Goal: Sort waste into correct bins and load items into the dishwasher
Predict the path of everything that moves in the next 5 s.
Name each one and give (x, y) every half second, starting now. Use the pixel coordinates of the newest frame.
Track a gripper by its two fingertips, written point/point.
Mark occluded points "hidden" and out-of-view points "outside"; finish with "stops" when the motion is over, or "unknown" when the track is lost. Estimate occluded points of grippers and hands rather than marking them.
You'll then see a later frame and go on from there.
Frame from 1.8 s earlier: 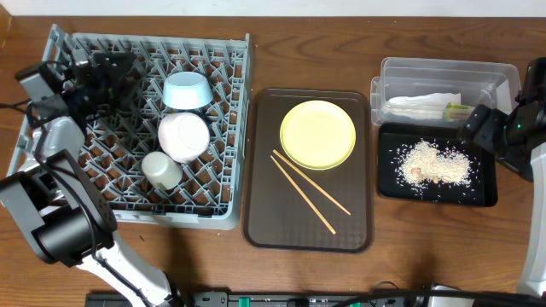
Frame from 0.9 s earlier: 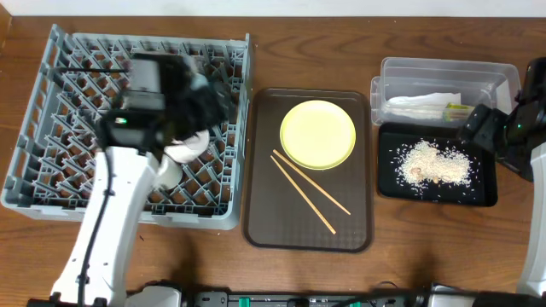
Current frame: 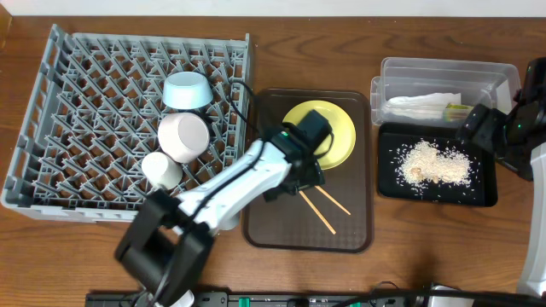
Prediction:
wooden chopstick: (303, 194) (303, 194) (300, 196) (299, 199) (286, 177) (243, 126) (222, 119) (225, 128) stops
wooden chopstick: (311, 182) (311, 182) (311, 182) (309, 185) (307, 187) (307, 187) (307, 187) (307, 187) (307, 187) (299, 192) (295, 194)
robot's left gripper: (278, 188)/(312, 179) (288, 206)/(317, 198) (296, 206)/(311, 203) (302, 206)/(305, 205) (289, 184)/(291, 184) (234, 127)/(236, 127) (212, 126)/(228, 127) (250, 137)/(269, 135) (294, 182)/(312, 181) (294, 191)/(310, 191) (295, 195)/(298, 195)

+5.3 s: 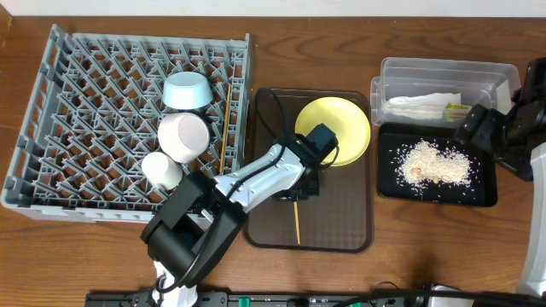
yellow plate: (333, 131) (333, 131) (333, 131) (333, 131) (333, 131) (333, 131) (333, 131) (321, 132) (306, 137) (291, 105) (270, 70)
wooden chopstick: (295, 194) (273, 153) (235, 130) (224, 135) (231, 151) (232, 155) stops
robot's left gripper: (296, 195)/(298, 194) (275, 151)/(276, 152) (221, 116)/(223, 116) (222, 120)/(224, 120) (217, 123)/(240, 125) (301, 103)/(322, 120) (327, 144)/(341, 165) (325, 163)/(331, 171) (329, 166)/(330, 167) (334, 146)/(335, 147) (290, 78)/(292, 79)

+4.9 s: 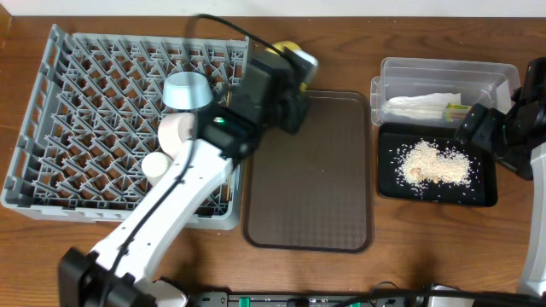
yellow plate: (280, 72) (231, 62) (233, 71) (235, 80) stops
robot's left gripper: (301, 91)/(302, 92) (247, 52)/(248, 52) (249, 58)/(250, 58) (230, 63)/(247, 59) (186, 82)/(217, 72) (161, 152)/(198, 140) (163, 169)/(202, 161) (166, 184)/(210, 185) stops
robot's right gripper: (463, 134)/(509, 162) (463, 134)/(508, 162) (463, 134)/(508, 162) (463, 134)/(508, 162) (454, 101)/(497, 124) (408, 101)/(452, 107) (410, 125)/(455, 131) (412, 177)/(460, 182) (410, 190)/(458, 195) (413, 194)/(464, 197) (404, 162)/(454, 161)

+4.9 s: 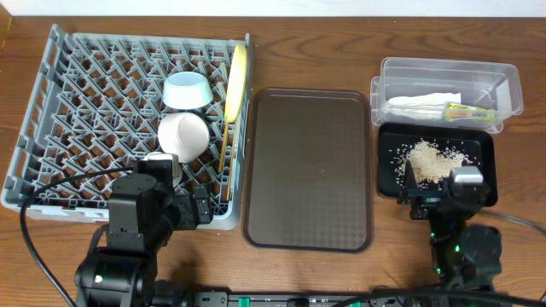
robot's left gripper: (165, 184)/(210, 185) (165, 185)/(210, 185) (165, 185)/(210, 185) (165, 185)/(210, 185) (165, 185)/(210, 185) (163, 187)/(209, 189) (161, 183)/(206, 187) (159, 169)/(205, 176) stops
robot's right gripper: (409, 161)/(460, 162) (402, 164)/(451, 162) (401, 175)/(449, 174) stops

